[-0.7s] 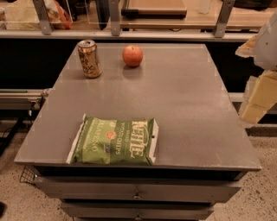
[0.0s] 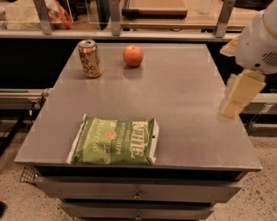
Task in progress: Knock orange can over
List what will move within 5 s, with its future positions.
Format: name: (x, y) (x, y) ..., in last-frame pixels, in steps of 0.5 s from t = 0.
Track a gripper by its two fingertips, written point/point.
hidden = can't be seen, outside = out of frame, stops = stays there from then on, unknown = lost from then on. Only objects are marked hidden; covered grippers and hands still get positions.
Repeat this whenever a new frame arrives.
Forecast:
orange can: (90, 59) (90, 59) (90, 59) (90, 59) (90, 59) (90, 59) (90, 59) (88, 60) (83, 61) (88, 56) (108, 38)
robot gripper: (222, 119)/(221, 51) (168, 99)/(176, 42) (150, 93)/(161, 39) (144, 94)/(156, 41) (118, 84)/(138, 37) (98, 74)/(120, 36) (82, 71)/(101, 41) (72, 71)/(85, 47) (68, 66)/(77, 52) (75, 59)/(82, 49) (95, 42)/(101, 31)

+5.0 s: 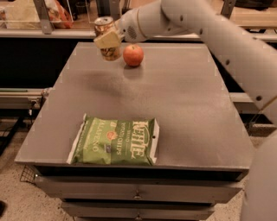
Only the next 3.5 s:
orange can: (108, 38) (123, 40) (130, 54) (133, 73) (131, 81) (127, 85) (120, 85) (115, 84)
robot gripper: (95, 42)/(101, 31) (112, 45)/(116, 33) (122, 61)/(124, 47) (128, 83)/(129, 66) (127, 95)/(128, 76) (125, 99)/(125, 79) (125, 103)/(125, 77) (126, 104)/(126, 75)

